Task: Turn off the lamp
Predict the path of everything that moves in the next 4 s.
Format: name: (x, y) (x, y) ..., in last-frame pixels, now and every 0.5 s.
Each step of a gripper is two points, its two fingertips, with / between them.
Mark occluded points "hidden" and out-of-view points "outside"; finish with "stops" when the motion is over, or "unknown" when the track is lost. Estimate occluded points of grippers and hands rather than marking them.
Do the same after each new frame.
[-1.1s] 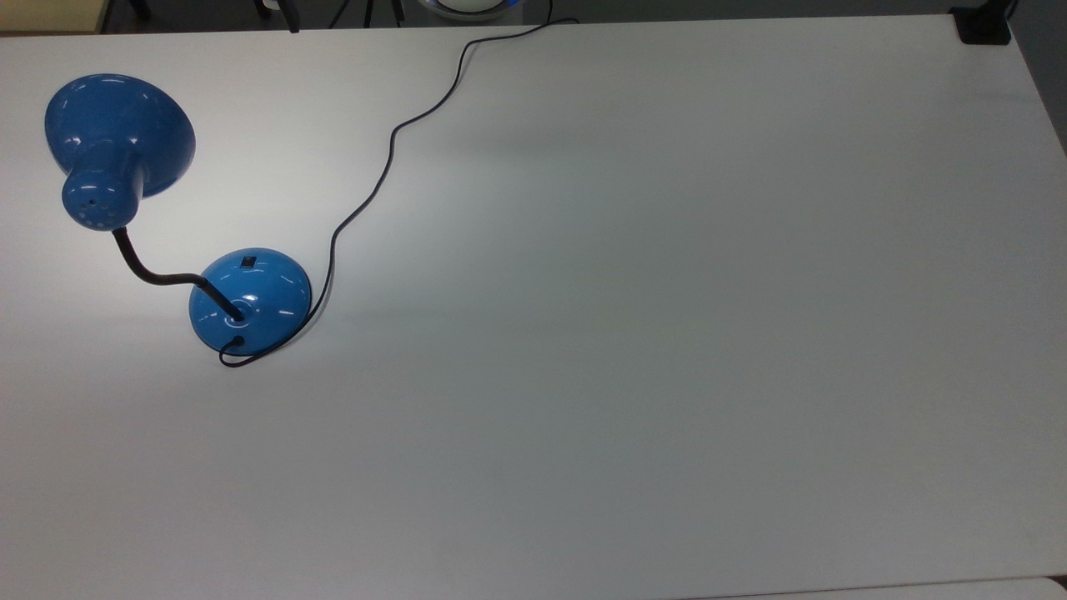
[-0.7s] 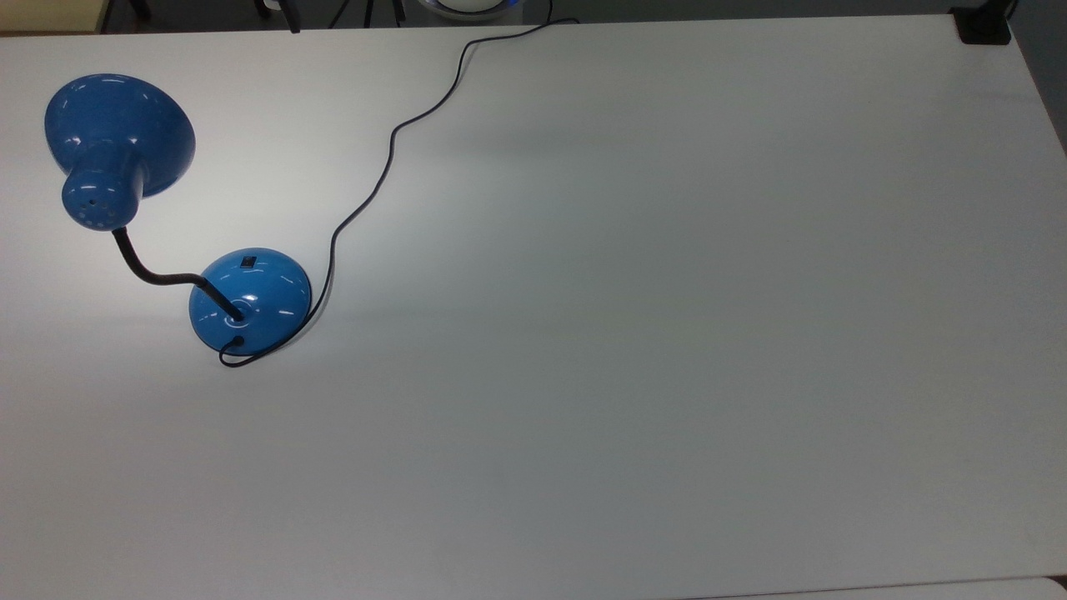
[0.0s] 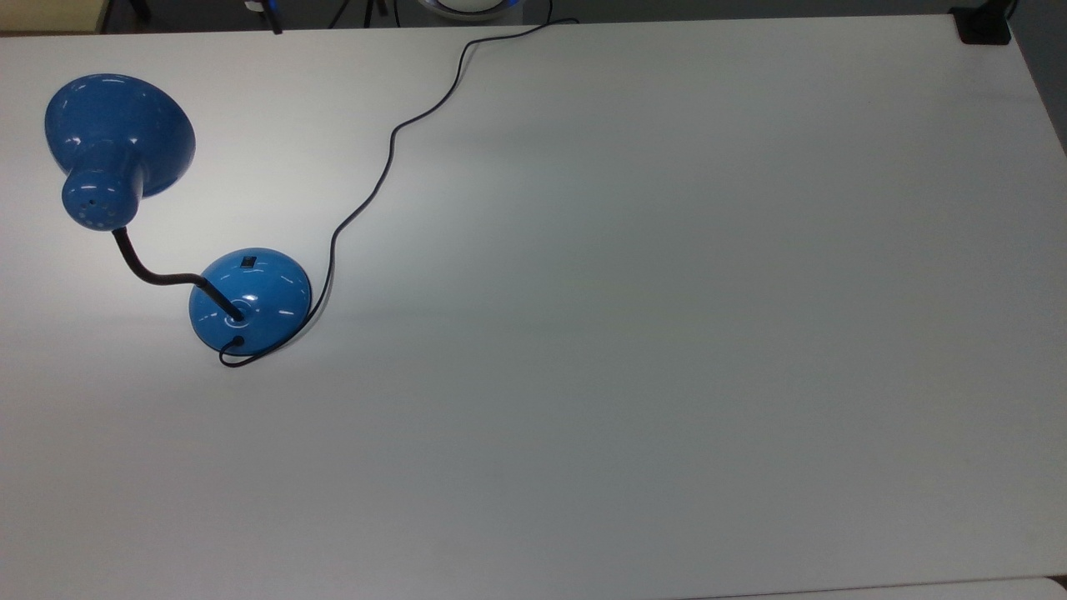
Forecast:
black robot gripper: (278, 32)/(383, 15) (216, 76)/(289, 51) (224, 157)/(230, 156) (234, 230)/(243, 228) (242, 258)/(250, 256) (247, 226)/(255, 224) (253, 120)/(260, 118) outside outside

